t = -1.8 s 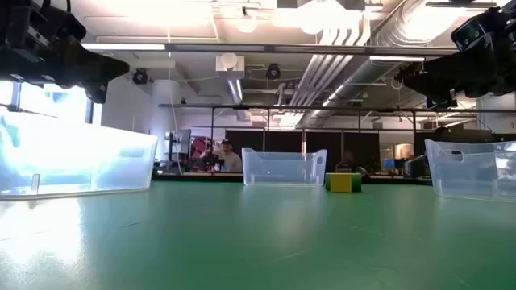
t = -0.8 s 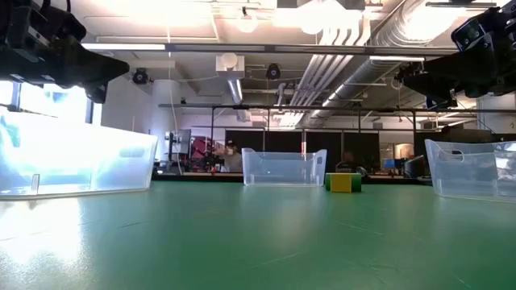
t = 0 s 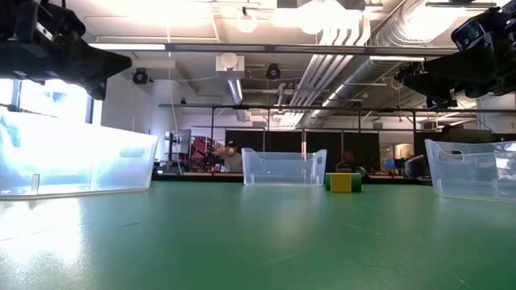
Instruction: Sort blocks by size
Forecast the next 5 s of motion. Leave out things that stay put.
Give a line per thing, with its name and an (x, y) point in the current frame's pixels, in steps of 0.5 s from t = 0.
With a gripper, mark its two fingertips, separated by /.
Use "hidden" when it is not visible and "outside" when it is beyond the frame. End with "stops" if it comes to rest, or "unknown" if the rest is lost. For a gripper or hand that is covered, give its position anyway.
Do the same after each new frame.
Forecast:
robot's left gripper: (131, 62)/(131, 62) (133, 26)/(133, 26) (167, 47)/(167, 47) (214, 77)/(214, 77) (240, 75)/(240, 75) (185, 101)/(185, 101) (146, 139)/(151, 140) (129, 161)/(137, 161) (135, 178)/(141, 180) (137, 177)/(140, 178) (125, 172)/(124, 175)

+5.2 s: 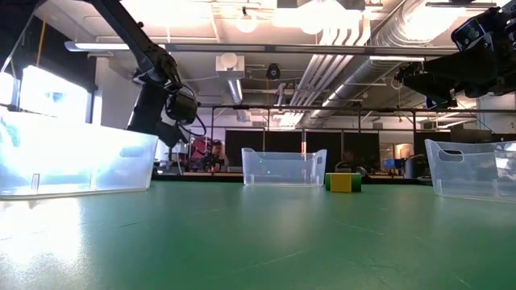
small green cube: hidden hidden hidden hidden (268, 133) (268, 149) (265, 161) (266, 174) stops
robot's left gripper: (124, 172)/(123, 175) (119, 179)/(118, 181) (145, 158)/(144, 160) (241, 120)/(244, 121) (266, 140)/(269, 141) (265, 156)/(268, 158) (262, 160)/(266, 161) (258, 139)/(262, 140) (263, 73)/(266, 70) (226, 34)/(226, 29) (206, 55)/(205, 51)
robot's right gripper: (422, 69)/(404, 83) (422, 69)/(404, 83) (422, 69)/(404, 83) (422, 69)/(404, 83) (422, 69)/(404, 83) (422, 69)/(404, 83) (422, 69)/(404, 83) (422, 69)/(404, 83) (422, 69)/(404, 83) (421, 57)/(403, 72) (402, 23)/(389, 45)

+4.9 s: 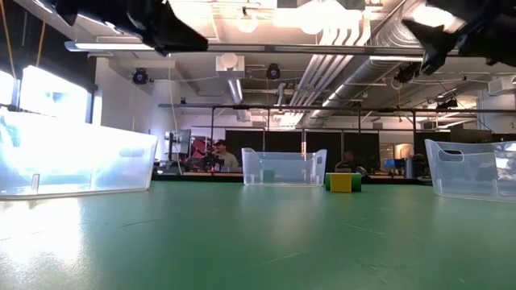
green cylinder block: (343, 182) (343, 182) (343, 182) (343, 182) (343, 182) (341, 182) (377, 130) (464, 153) (504, 177) (511, 182) (513, 182)
robot's left gripper: (208, 50)/(208, 46) (193, 57)/(190, 52) (186, 55)/(183, 52) (187, 56)/(184, 53) (188, 58)/(185, 55) (188, 59)/(185, 55) (188, 59)/(184, 56) (184, 62)/(180, 60) (183, 64)/(179, 61) (186, 58)/(183, 53) (197, 32)/(194, 24)
robot's right gripper: (417, 2)/(400, 24) (358, 66)/(360, 82) (335, 117)/(339, 123) (352, 168)/(348, 167) (355, 190)/(350, 186) (352, 190)/(351, 188) (392, 111)/(393, 114) outside (501, 164)/outside (416, 101)/(420, 109) (434, 97)/(423, 116)

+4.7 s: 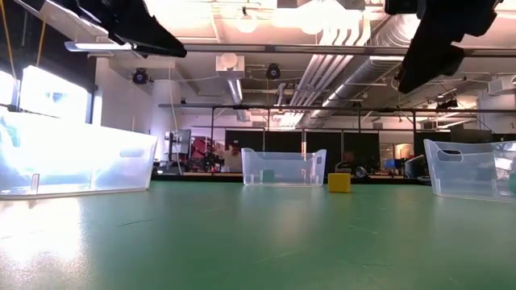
large blue block: hidden hidden hidden hidden hidden hidden hidden (299, 127) (282, 70) (279, 29) (281, 9)
robot's left gripper: (187, 52)/(184, 46) (213, 34)/(211, 27) (230, 68)/(228, 63) (228, 73)/(226, 69) (227, 75)/(224, 71) (227, 76)/(224, 71) (227, 77)/(224, 72) (233, 62)/(230, 57) (240, 36)/(235, 33) outside (315, 3)/(316, 32)
robot's right gripper: (403, 71)/(400, 91) (425, 122)/(404, 134) outside outside outside outside outside (358, 129)/(348, 135) (278, 65)/(275, 77) (284, 16)/(276, 32) (284, 3)/(275, 20)

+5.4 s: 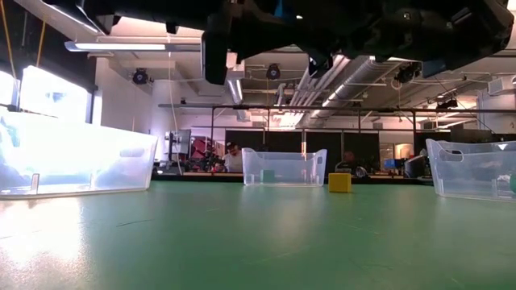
large blue block: (283, 11) (276, 28) (273, 56) (283, 95) (294, 108) (282, 108) (257, 123) (232, 138) (137, 112) (88, 134) (89, 151)
robot's left gripper: (310, 7)/(311, 29) (297, 33)/(297, 54) (290, 40)/(293, 62) (292, 57)/(289, 83) (297, 93)/(290, 109) (298, 96)/(295, 103) (297, 96)/(297, 97) (268, 128)/(268, 128) (129, 94)/(128, 94) (80, 126)/(80, 126) (90, 140)/(90, 140)
robot's right gripper: (283, 6)/(274, 23) (273, 35)/(270, 51) (271, 52)/(270, 66) (289, 84)/(283, 101) (291, 94)/(284, 110) (292, 95)/(284, 111) (294, 92)/(284, 110) (276, 77)/(269, 99) (271, 82)/(271, 95) (308, 62)/(304, 74) (312, 53)/(308, 65)

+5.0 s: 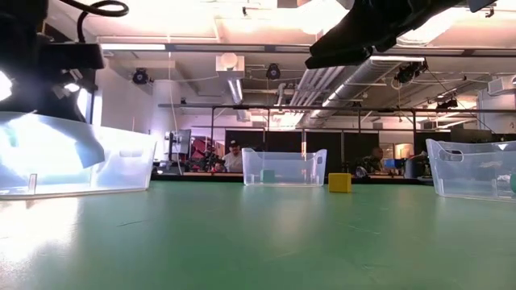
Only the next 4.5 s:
large blue block: (89, 151) (91, 178) stops
robot's left gripper: (90, 140)/(90, 140) (89, 137)/(86, 142) (133, 29)/(131, 27) outside outside outside outside outside outside outside
robot's right gripper: (312, 53)/(308, 65) (312, 53)/(308, 65) (307, 65)/(303, 74) (298, 85)/(295, 87) (289, 64)/(279, 68) (295, 71)/(283, 74) (299, 74)/(286, 78) stops

